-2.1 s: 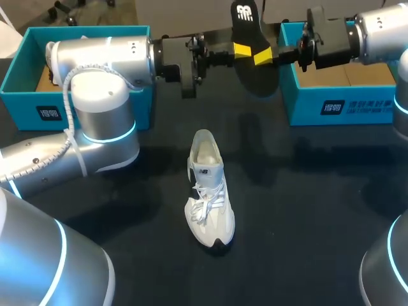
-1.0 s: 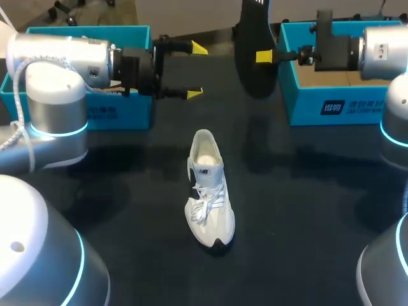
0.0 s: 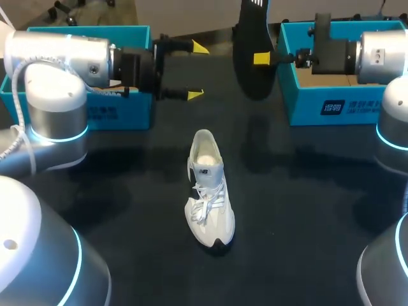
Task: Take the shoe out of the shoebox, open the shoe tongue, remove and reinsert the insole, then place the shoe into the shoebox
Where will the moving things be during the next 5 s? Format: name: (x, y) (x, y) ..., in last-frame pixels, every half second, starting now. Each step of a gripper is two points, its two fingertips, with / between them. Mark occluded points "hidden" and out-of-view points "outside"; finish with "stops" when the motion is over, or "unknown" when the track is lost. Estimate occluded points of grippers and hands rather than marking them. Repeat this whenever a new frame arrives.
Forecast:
black insole: (254, 43) (249, 46) (238, 53) (224, 63) (211, 77) (209, 84) (207, 91) (205, 99) (203, 107) (202, 114) (202, 121)
robot's left gripper: (207, 53)/(203, 90) (205, 69)/(199, 105) (189, 89)/(183, 121) (173, 109)/(169, 136) (158, 124)/(156, 148) (157, 125)/(155, 149) (155, 132)/(155, 152) (162, 135)/(161, 154) (170, 137)/(171, 158) (174, 139)/(175, 160) (174, 139)/(176, 160)
robot's right gripper: (255, 60)/(255, 60) (253, 61)/(253, 61) (236, 73)/(236, 73) (223, 82)/(223, 82) (210, 97)/(210, 97) (207, 102)/(207, 102) (206, 108)/(206, 107) (204, 118)/(205, 117) (202, 127)/(203, 127) (202, 133)/(202, 133) (202, 144)/(202, 144)

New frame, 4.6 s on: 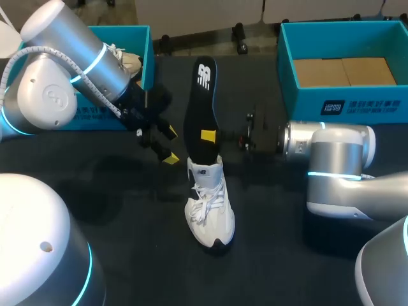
black insole: (202, 115) (202, 122) (202, 129) (202, 136) (202, 135) (202, 135) (202, 140) (202, 144) (203, 144) (202, 144) (202, 150)
robot's right gripper: (201, 135)/(201, 135) (201, 146)/(202, 146) (200, 154)/(200, 154) (201, 157)/(201, 156) (198, 147)/(200, 144) (199, 143)/(200, 142) (200, 154)/(200, 153) (201, 159)/(202, 159) (197, 153)/(199, 151) (197, 146)/(197, 145) (197, 156)/(197, 156)

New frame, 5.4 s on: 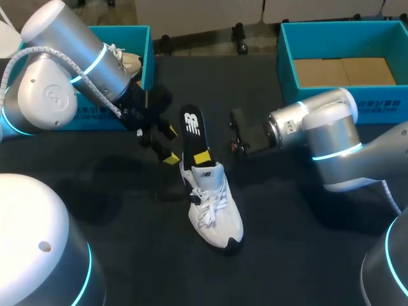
black insole: (200, 158) (203, 156) (202, 159) (202, 163) (202, 165) (203, 166) (204, 169) (204, 172) (205, 174) stops
robot's right gripper: (195, 161)/(195, 161) (193, 151)/(194, 151) (194, 151)/(194, 151) (192, 164)/(192, 164) (192, 157)/(192, 157) (193, 147)/(194, 147) (192, 157)/(192, 157) (191, 163)/(191, 163) (193, 151)/(194, 152) (197, 154)/(198, 154) (195, 156)/(195, 156)

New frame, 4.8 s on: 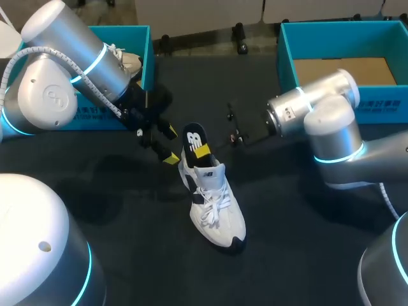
black insole: (203, 175) (204, 179) (204, 183) (205, 181) (207, 182) (207, 186) (208, 189) (207, 189) (208, 192) stops
robot's right gripper: (196, 155)/(196, 155) (194, 162)/(195, 162) (195, 167)/(196, 168) (197, 155)/(199, 155) (199, 154)/(199, 154) (199, 165)/(199, 165) (198, 165)/(199, 165) (198, 153)/(201, 153) (200, 160)/(201, 161) (199, 161)/(202, 162) (195, 150)/(205, 151)

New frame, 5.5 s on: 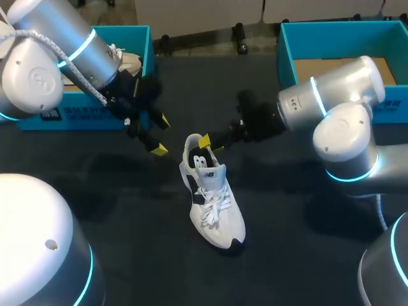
robot's left gripper: (166, 129)/(164, 152) (159, 115)/(154, 138) (155, 110)/(147, 134) (150, 99)/(141, 122) (142, 89)/(133, 111) stops
robot's right gripper: (200, 146)/(209, 148) (209, 143)/(209, 143) (206, 143)/(206, 143) (207, 144)/(207, 144) (201, 150)/(201, 150) (199, 152)/(199, 152) (201, 159)/(201, 159) (204, 165)/(204, 165) (201, 160)/(201, 160) stops

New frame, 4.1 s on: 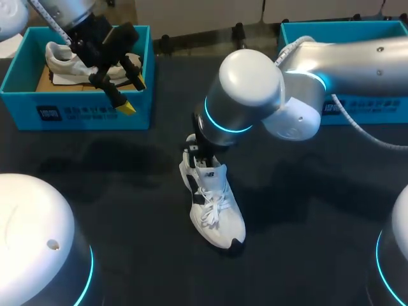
robot's right gripper: (200, 158)/(200, 158) (200, 163)/(200, 163) (199, 161)/(199, 161) (200, 167)/(200, 167) (199, 164)/(199, 164) (204, 170)/(204, 170) (198, 177)/(214, 176) (191, 182)/(224, 180) (189, 182)/(223, 180) (187, 180)/(223, 179) (188, 186)/(224, 187)

